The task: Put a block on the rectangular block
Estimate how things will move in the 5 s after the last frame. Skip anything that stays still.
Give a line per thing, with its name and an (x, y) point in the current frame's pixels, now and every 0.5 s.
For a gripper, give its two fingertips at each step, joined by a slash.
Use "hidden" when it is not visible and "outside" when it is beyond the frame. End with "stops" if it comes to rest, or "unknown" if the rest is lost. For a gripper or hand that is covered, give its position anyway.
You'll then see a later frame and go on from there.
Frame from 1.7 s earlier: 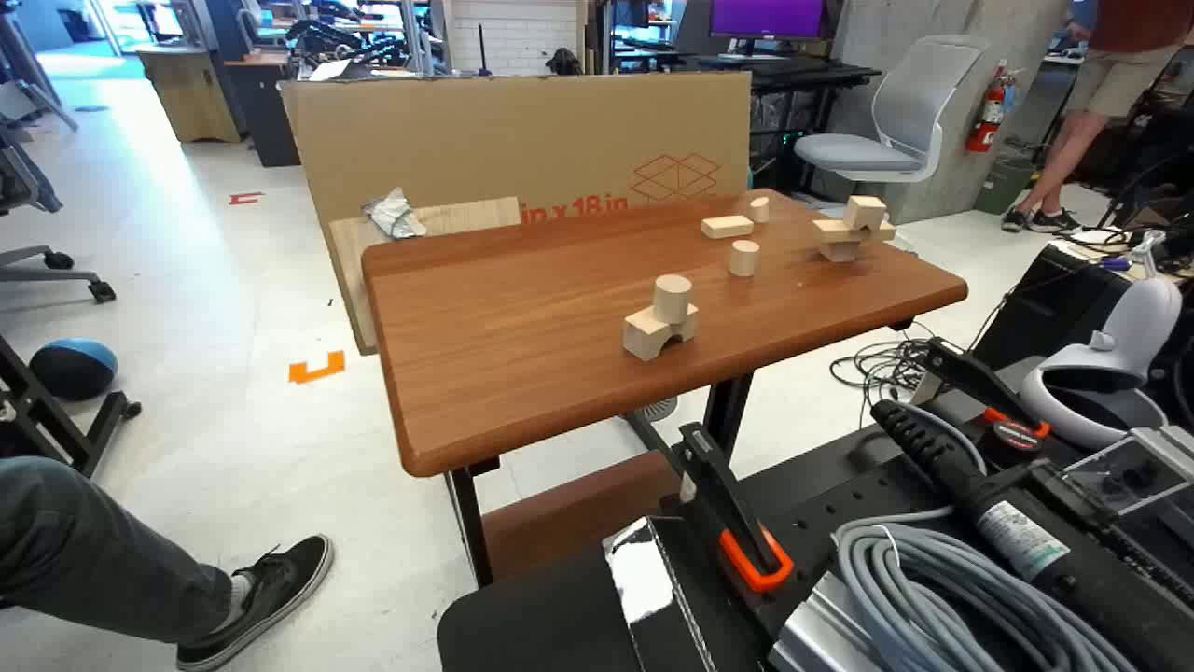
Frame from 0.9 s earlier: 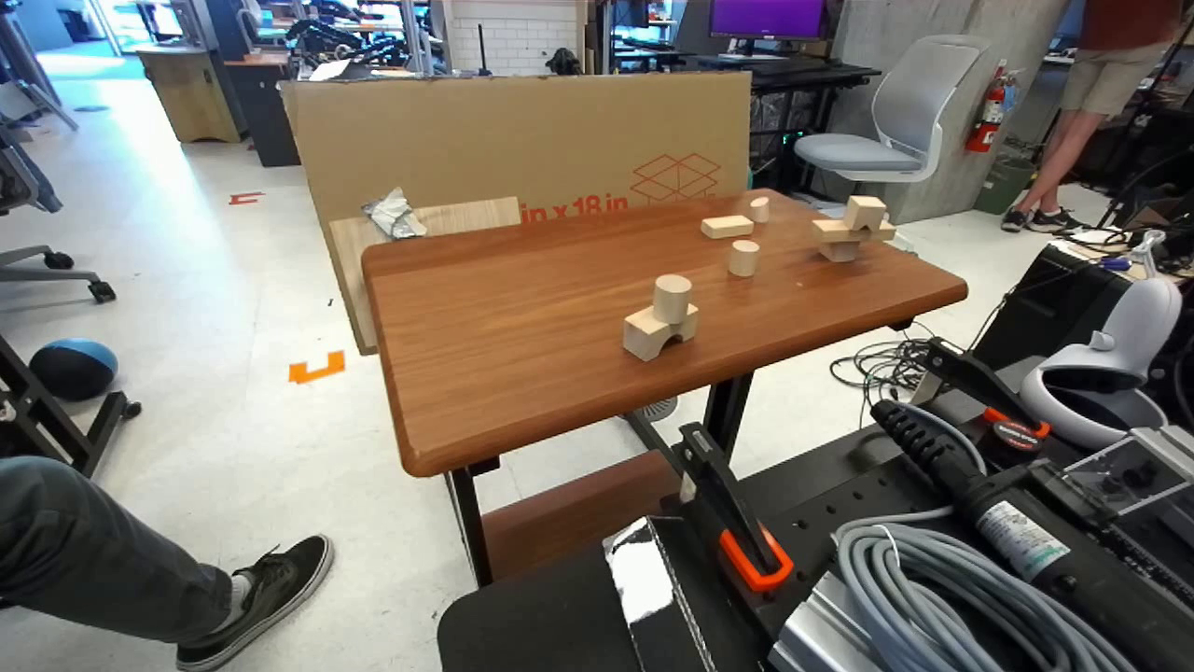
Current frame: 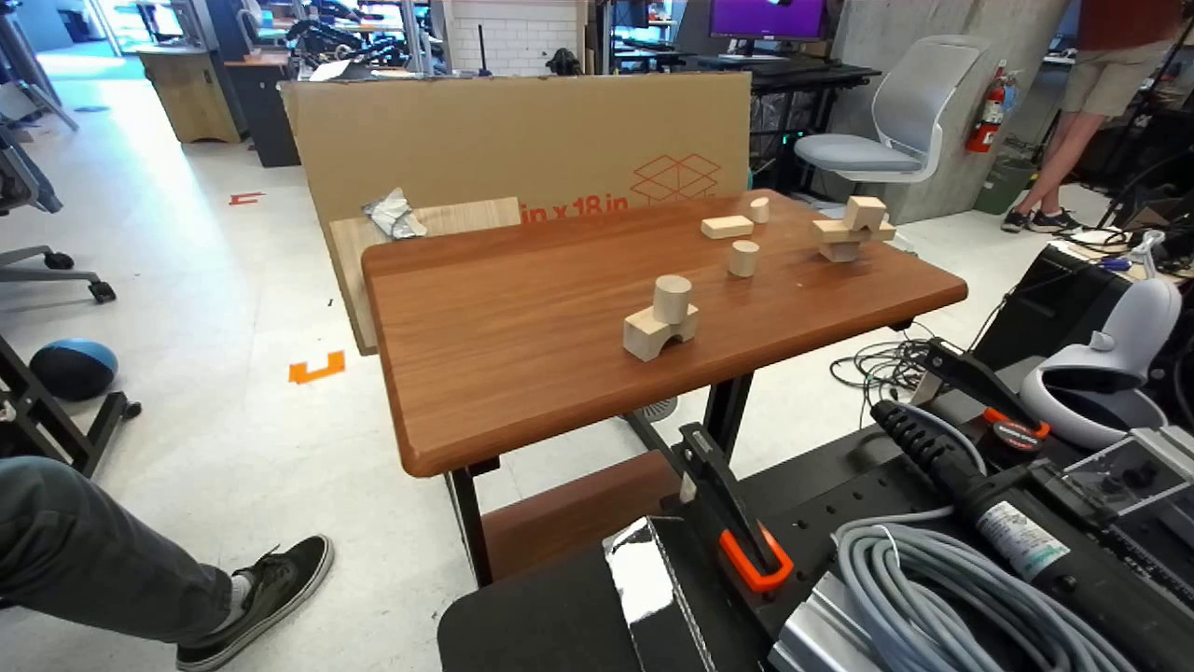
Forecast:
wooden cylinder block: (743, 258) (743, 258) (743, 258) (743, 258) (743, 258) (743, 258) (743, 258) (743, 258) (724, 235) (695, 150) (673, 134)
gripper: outside (823, 40)/(699, 5) (880, 70)/(772, 47) (892, 112)/(794, 88) (858, 153)/(767, 134) (824, 205)/(740, 196) (789, 233)/(710, 233) (765, 250)/(711, 252) (739, 242)/(713, 243) (710, 145)/(680, 141) (680, 114)/(645, 107)

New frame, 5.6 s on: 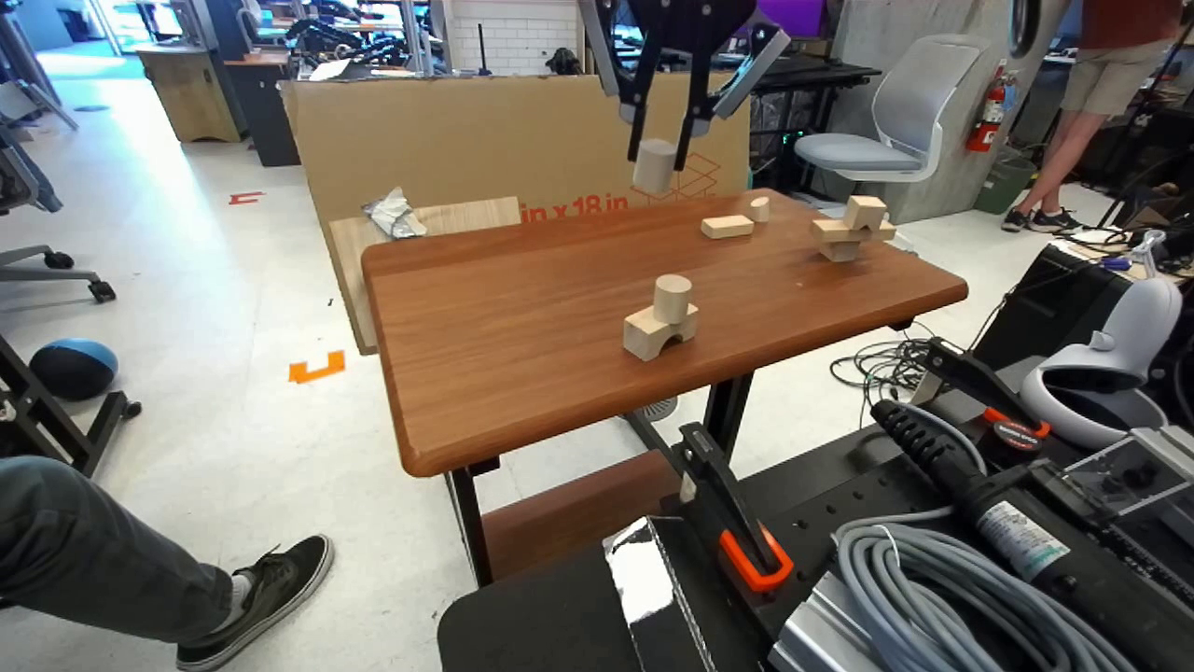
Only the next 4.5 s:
wooden cylinder block: (653, 166) (672, 201) (681, 216) (687, 238) (688, 256) (683, 262) (675, 263) stops
gripper: (674, 166)/(636, 159) (694, 201)/(656, 195) (703, 213)/(665, 207) (708, 237)/(670, 231) (710, 257)/(673, 252) (702, 257)/(666, 251) (694, 261)/(658, 256) (692, 261)/(657, 256) (705, 264)/(641, 256) (715, 209)/(604, 191)

